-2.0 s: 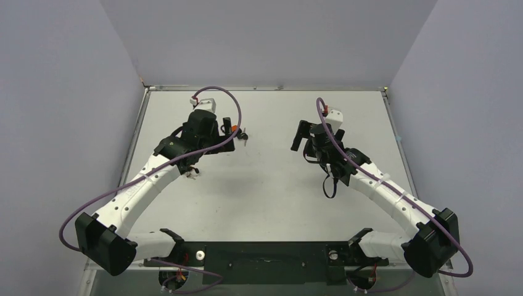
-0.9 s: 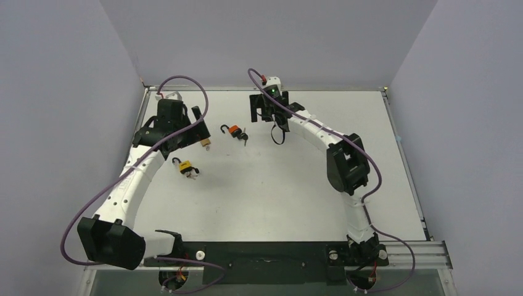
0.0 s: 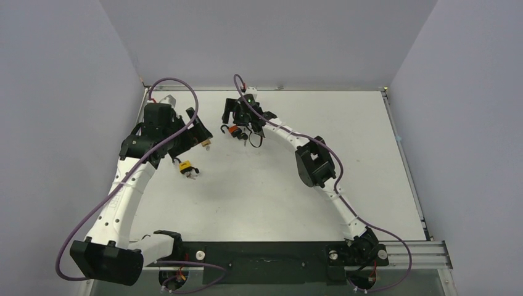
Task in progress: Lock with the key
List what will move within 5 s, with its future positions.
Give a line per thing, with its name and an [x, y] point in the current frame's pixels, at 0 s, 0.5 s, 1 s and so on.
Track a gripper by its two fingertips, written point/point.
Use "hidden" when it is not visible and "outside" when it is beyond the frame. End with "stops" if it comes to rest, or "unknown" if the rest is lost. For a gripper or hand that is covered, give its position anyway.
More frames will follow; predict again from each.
orange padlock: [232, 131] hidden hidden hidden [249, 150] [253, 154] [257, 157] hidden hidden hidden hidden
black-headed keys: [244, 137] hidden hidden hidden [261, 164] [264, 168] [267, 170] [267, 170] [267, 170] [268, 170] [273, 169]
left gripper: [190, 109]/[212, 136] [189, 109]/[212, 136] [187, 109]/[212, 136] [187, 111]/[213, 138] [190, 118]/[216, 144] [193, 124]/[219, 149] [194, 124]/[220, 149] [194, 124]/[219, 149] [194, 124]/[219, 149] [194, 121]/[219, 146] [204, 118]/[226, 142]
right gripper: [225, 123]/[240, 126] [223, 130]/[237, 136] [225, 138]/[237, 142] [230, 142]/[240, 146] [243, 149]/[250, 152] [252, 155]/[261, 156] [251, 155]/[266, 155] [248, 162]/[264, 161] [248, 164]/[262, 163] [250, 164]/[261, 163] [262, 162]/[269, 161]

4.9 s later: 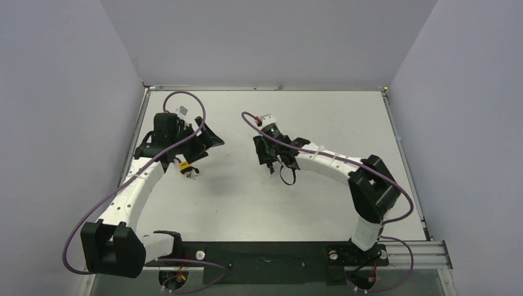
orange padlock: hidden [270, 153] [269, 160] [269, 161] [269, 162] [269, 148] [265, 124] [263, 114] stops
black-headed keys: [271, 168] [285, 174] [290, 178] [290, 180] [287, 184] [284, 171] [283, 135] hidden [280, 122] [280, 127] [284, 131]
left gripper: [199, 117]/[224, 143] [237, 128]/[245, 135] [251, 140]/[251, 153] [262, 154]/[259, 165] [265, 159]/[261, 167] [266, 144]/[263, 153] [260, 121]/[258, 129] [257, 112]/[256, 120] [255, 110]/[254, 118] stops
right gripper: [261, 163]/[268, 162] [266, 159]/[273, 153] [269, 167]/[276, 157] [269, 169]/[277, 157] [268, 170]/[276, 159] [269, 157]/[286, 141] [267, 134]/[281, 115] [267, 123]/[273, 107] [265, 124]/[272, 107] [262, 125]/[272, 108] [260, 124]/[271, 110]

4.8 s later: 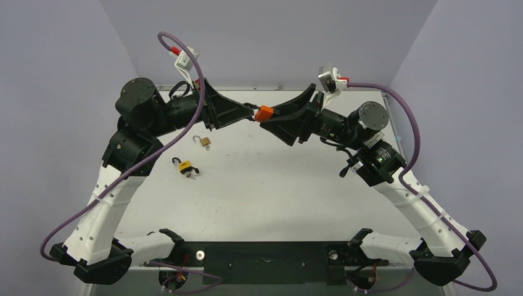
orange padlock: [260, 113] [259, 116] [263, 140] [263, 144] [264, 148] [264, 152] [265, 151] [265, 148] [260, 140] [260, 134] [260, 131]
black-headed keys: [282, 128] [289, 138] [289, 161] [290, 164] [291, 167] [292, 170] [290, 169] [289, 167] [289, 156] hidden hidden
left gripper: [253, 110]/[253, 117] [253, 112]/[252, 119] [244, 129]/[244, 136] [247, 135]/[246, 142] [249, 140]/[249, 147] [252, 146]/[251, 152] [253, 145]/[253, 151] [254, 143]/[253, 149] [249, 138]/[249, 143] [251, 130]/[251, 136] [252, 127]/[252, 133]
right gripper: [260, 124]/[271, 108] [260, 124]/[271, 114] [264, 148]/[275, 135] [264, 151]/[275, 139] [265, 155]/[275, 143] [266, 158]/[275, 147] [266, 157]/[276, 146] [266, 155]/[275, 143] [261, 144]/[269, 132] [261, 137]/[270, 125] [260, 134]/[270, 123]

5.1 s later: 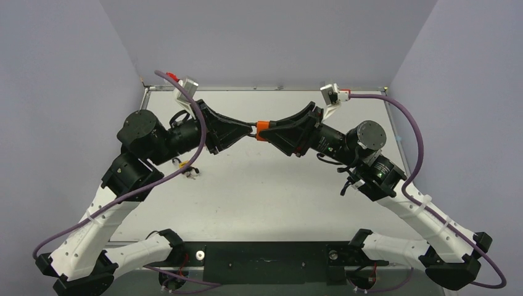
orange padlock: [260, 131] [258, 134] [252, 141] [251, 137] [252, 129] [252, 124] [246, 116] [257, 112] [305, 140] [322, 153] [320, 153]
black-headed keys: hidden hidden [257, 157] [261, 153] [270, 148] [267, 144] [267, 145] [297, 139] [336, 151] [335, 155] [332, 161]
left gripper: [252, 127]/[252, 132] [254, 132]/[254, 138] [247, 129]/[246, 133] [244, 123]/[243, 127] [244, 114]/[243, 118] [243, 109]/[242, 113] [237, 101]/[236, 105] [249, 99]/[248, 103] [301, 129]/[300, 132] [319, 142]/[316, 147] [310, 139]/[304, 145]
right gripper: [260, 134]/[270, 123] [257, 136]/[266, 126] [261, 136]/[267, 125] [264, 141]/[266, 129] [262, 146]/[263, 135] [260, 143]/[261, 136] [264, 146]/[265, 141] [295, 137]/[294, 133] [334, 150]/[332, 146] [333, 154]/[330, 148] [329, 157]/[322, 146]

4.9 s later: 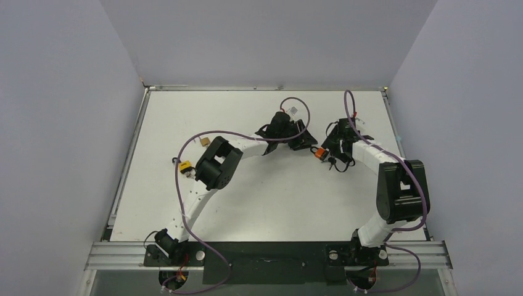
brass padlock: [203, 141] [203, 141] [203, 141] [203, 141] [203, 141] [206, 141] [216, 141] [237, 143] [251, 147] [257, 151] [260, 148]
left gripper: [317, 142]/[311, 148] [259, 113]/[249, 121] [214, 112]/[204, 122] [199, 128]/[189, 140] [197, 133]/[190, 142] [199, 135]/[195, 141] [209, 137]/[207, 140] [232, 134]/[231, 138] [246, 137]/[245, 141] [251, 140]/[250, 146] [251, 137]/[252, 145]
right gripper: [332, 159]/[323, 146] [310, 147]/[316, 148] [296, 143]/[309, 148] [289, 145]/[304, 149] [287, 145]/[302, 149] [285, 146]/[299, 149] [276, 149]/[289, 150] [260, 149]/[272, 152] [256, 144]/[266, 150] [259, 141]/[267, 146] [262, 138]/[267, 142]

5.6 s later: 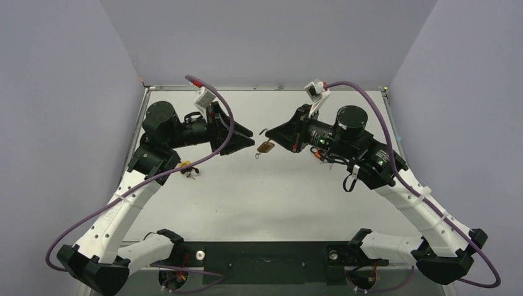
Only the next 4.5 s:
brass padlock: [265, 144] [264, 115] [261, 101] [259, 100] [259, 100] [258, 101] [258, 117] [254, 148] [250, 156] [251, 155]
left gripper: [253, 133]/[255, 143] [251, 118]/[254, 132] [252, 106]/[255, 123] [254, 102]/[258, 117] [257, 101]/[262, 114] [259, 101]/[264, 110] [257, 117]/[262, 127] [249, 146]/[252, 154] [245, 152]/[249, 161] [245, 150]/[249, 159]
right gripper: [266, 133]/[267, 137] [270, 103]/[271, 107] [269, 88]/[271, 92] [267, 88]/[269, 92] [265, 88]/[267, 92] [265, 88]/[266, 92] [273, 110]/[292, 128] [275, 146]/[289, 121] [263, 164]/[267, 136] [262, 162]/[264, 146]

